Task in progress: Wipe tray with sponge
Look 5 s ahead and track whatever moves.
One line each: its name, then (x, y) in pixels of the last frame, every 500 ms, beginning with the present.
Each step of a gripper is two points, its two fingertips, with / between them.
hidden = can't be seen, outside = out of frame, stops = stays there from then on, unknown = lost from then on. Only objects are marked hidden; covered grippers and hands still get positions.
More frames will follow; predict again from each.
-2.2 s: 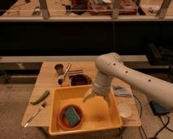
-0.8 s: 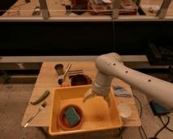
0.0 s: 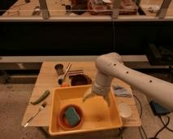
robot's right gripper: (106, 105)/(84, 102) (91, 102)/(69, 102) (87, 101)/(65, 103) (77, 103)/(56, 108) (68, 106)/(48, 114) (74, 104)/(55, 108) (75, 105)/(55, 111) (77, 107)/(57, 113) (75, 110)/(60, 114) (75, 111)/(61, 115) (76, 112)/(62, 116)

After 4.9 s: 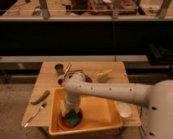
green sponge: (72, 118) (72, 118) (73, 118) (75, 114) (80, 106) (85, 102) (88, 108) (91, 111) stops
red-brown bowl: (70, 118) (71, 118) (72, 117) (72, 117) (71, 117) (71, 117) (73, 115) (74, 114) (72, 116) stops
robot's right gripper: (76, 111)/(62, 115) (75, 113)/(61, 117) (72, 115)/(66, 116) (72, 111)/(71, 111) (76, 101)/(75, 101) (81, 98)/(80, 98) (85, 105)/(84, 105) (88, 106)/(87, 106) (88, 106)/(87, 106) (89, 106)/(88, 106) (91, 105)/(90, 105)

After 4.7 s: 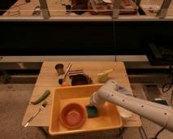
green sponge: (92, 111) (92, 111) (98, 110) (98, 101) (97, 103) (95, 110) (91, 108) (94, 105) (101, 105) (104, 110) (96, 111)
robot's right gripper: (90, 105)/(89, 105) (91, 105)/(90, 105) (97, 105)/(96, 105) (97, 96)/(95, 96) (95, 97)/(94, 97) (93, 107)/(92, 107) (88, 103)/(87, 103) (91, 99)/(90, 99) (100, 98)/(99, 97) (102, 104)/(101, 104) (94, 105)/(93, 105)

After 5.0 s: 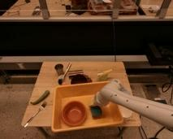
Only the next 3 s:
green sponge: (96, 111) (98, 109) (101, 107) (103, 106) (102, 112) (96, 111) (93, 106)
robot's right gripper: (94, 105)/(93, 105) (90, 102)/(89, 102) (94, 99)/(93, 99) (103, 100)/(102, 100) (100, 106)/(99, 106) (94, 107)/(93, 106) (91, 99)/(90, 99)

